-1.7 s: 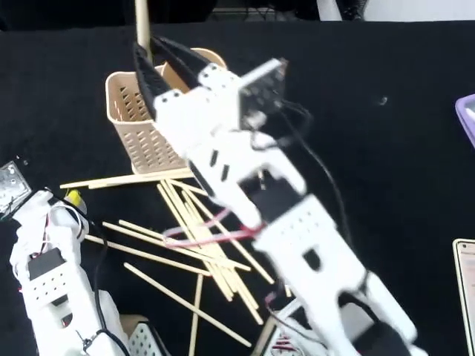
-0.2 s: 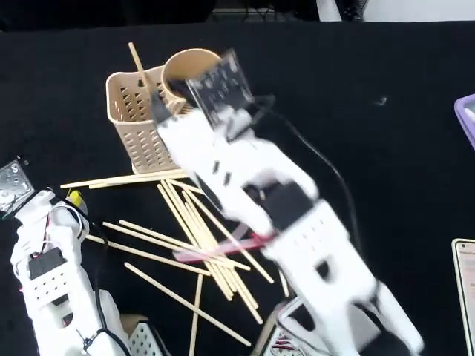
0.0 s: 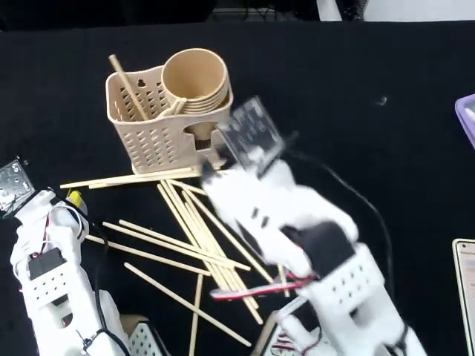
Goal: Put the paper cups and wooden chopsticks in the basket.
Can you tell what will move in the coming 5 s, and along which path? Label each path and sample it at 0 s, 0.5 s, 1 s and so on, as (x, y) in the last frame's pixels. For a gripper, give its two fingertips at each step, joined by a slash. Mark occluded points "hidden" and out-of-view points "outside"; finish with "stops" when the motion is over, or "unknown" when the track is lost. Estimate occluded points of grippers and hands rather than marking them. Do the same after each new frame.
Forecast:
wooden chopstick: (226, 200) (226, 200) (226, 200) (226, 206) (233, 217) (232, 217) (229, 214) (226, 211) (225, 212) (217, 213) (242, 224)
wooden chopstick: (271, 229) (271, 229) (271, 229) (264, 226) hidden hidden hidden (246, 222) (244, 224) (236, 222) (242, 215)
right gripper: (205, 163)/(223, 151) (242, 213)/(262, 199) (253, 230)/(276, 214) (255, 229)/(268, 219) (242, 236)/(256, 223) (237, 234)/(252, 222) (235, 230)/(250, 219) (233, 226)/(248, 216) (234, 222)/(242, 215) (227, 225)/(235, 219) (245, 230)/(256, 220)

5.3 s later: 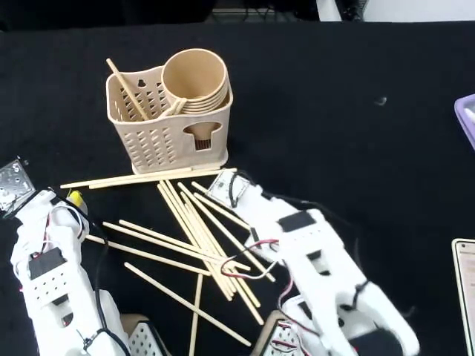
wooden chopstick: (247, 228) (237, 224) (226, 219) (182, 169) (141, 84) (119, 78) (136, 104) (140, 106) stops
wooden chopstick: (245, 218) (235, 216) (226, 214) (183, 166) (145, 83) (122, 77) (139, 105) stops
wooden chopstick: (185, 245) (185, 245) (185, 245) (185, 245) (185, 245) (185, 245) (185, 245) (185, 245) (183, 247) (182, 248) (173, 213)
wooden chopstick: (168, 245) (168, 245) (168, 245) (168, 245) (168, 245) (168, 245) (168, 245) (168, 245) (168, 245) (168, 245) (160, 207)
wooden chopstick: (146, 255) (146, 255) (146, 255) (146, 255) (146, 255) (146, 255) (146, 255) (146, 255) (145, 251) (144, 247) (143, 245)
right gripper: (248, 234)/(261, 221) (238, 229)/(249, 219) (229, 224)/(236, 217) (185, 179)/(194, 171) (135, 93)/(150, 84) (108, 68)/(126, 59) (145, 119)/(170, 109) (191, 216)/(211, 203) (188, 236)/(202, 225) (181, 248)/(189, 239) (171, 221)/(177, 212)

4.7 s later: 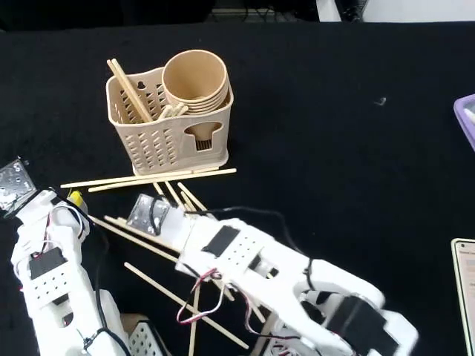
wooden chopstick: (181, 248) (166, 183) (150, 117) (123, 68) (117, 59) (126, 92) (128, 100) stops
wooden chopstick: (168, 245) (154, 173) (139, 101) (116, 60) (110, 58) (120, 97) (122, 106) stops
left gripper: (62, 222)/(74, 211) (62, 222)/(74, 211) (62, 222)/(74, 211) (62, 224)/(74, 213) (62, 225)/(74, 214) (62, 225)/(74, 214) (62, 225)/(74, 214) (59, 226)/(71, 215) (44, 236)/(54, 225) (25, 248)/(33, 237) (13, 257)/(20, 245)
right gripper: (178, 254)/(183, 245) (164, 193)/(172, 183) (150, 132)/(162, 121) (115, 71)/(128, 61) (115, 67)/(131, 53) (128, 99)/(144, 85) (190, 214)/(204, 198) (197, 293)/(203, 273) (196, 300)/(202, 280) (198, 292)/(207, 274) (196, 287)/(207, 269)

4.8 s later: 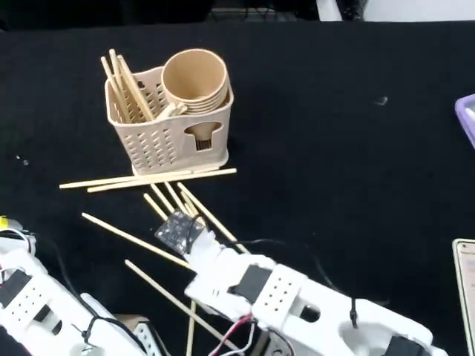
wooden chopstick: (185, 308) (185, 307) (186, 306) (184, 308) (182, 309) (180, 310) (181, 310) (183, 311) (190, 309) (196, 307) (199, 306)
wooden chopstick: (191, 326) (193, 326) (194, 326) (199, 311) (205, 293) (206, 284) (193, 308) (195, 309) (198, 306) (201, 304) (202, 303)
wooden chopstick: (220, 249) (220, 249) (220, 249) (221, 249) (222, 248) (224, 246) (231, 240) stops
wooden chopstick: (225, 263) (225, 263) (225, 263) (225, 262) (226, 262) (228, 259) (236, 252) stops
right gripper: (199, 288)/(209, 270) (191, 286)/(203, 268) (183, 285)/(197, 267) (180, 277)/(194, 259) (177, 267)/(190, 250) (177, 265)/(188, 248) (180, 291)/(190, 272) (171, 305)/(179, 285) (172, 301)/(179, 285) (173, 298)/(179, 285) (180, 299)/(184, 287)

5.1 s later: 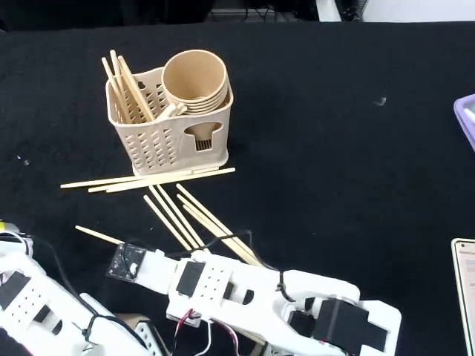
wooden chopstick: (199, 306) (200, 306) (200, 305) (198, 303) (198, 290) (199, 259) (200, 228) (184, 175) (139, 91) (135, 96) (138, 102)
wooden chopstick: (202, 303) (202, 302) (202, 301) (201, 300) (201, 288) (202, 259) (203, 230) (186, 177) (141, 93) (146, 98) (155, 101)
left gripper: (10, 260)/(18, 248) (10, 260)/(18, 248) (10, 260)/(18, 248) (10, 260)/(18, 248) (10, 260)/(18, 248) (10, 260)/(18, 248) (10, 260)/(18, 248) (19, 250)/(27, 239) (42, 229)/(53, 218) (55, 224)/(67, 213) (56, 224)/(68, 213)
right gripper: (181, 300)/(186, 288) (182, 297)/(188, 283) (182, 295)/(188, 282) (182, 295)/(186, 286) (183, 285)/(187, 277) (188, 258)/(194, 250) (193, 232)/(201, 224) (178, 178)/(188, 169) (129, 88)/(142, 78) (129, 73)/(146, 60) (182, 154)/(202, 139)

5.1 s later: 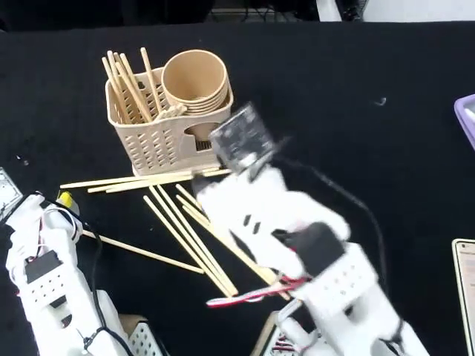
wooden chopstick: (228, 231) (228, 231) (228, 231) (221, 231) (211, 237) (177, 209) (132, 152) (111, 111) (128, 102) (145, 93) (156, 88)
wooden chopstick: (231, 240) (231, 240) (231, 240) (225, 240) (218, 245) (189, 224) (146, 167) (120, 124) (125, 115) (129, 107) (131, 102)
wooden chopstick: (236, 252) (236, 252) (236, 251) (233, 254) (225, 259) (206, 241) (193, 235) (186, 235) stops
right gripper: (195, 174)/(215, 159) (207, 219)/(226, 203) (213, 240)/(230, 224) (214, 241)/(223, 231) (208, 244)/(214, 236) (178, 219)/(184, 211) (128, 161)/(137, 152) (105, 121)/(118, 110) (128, 119)/(145, 104) (150, 116)/(173, 98) (163, 115)/(189, 95)

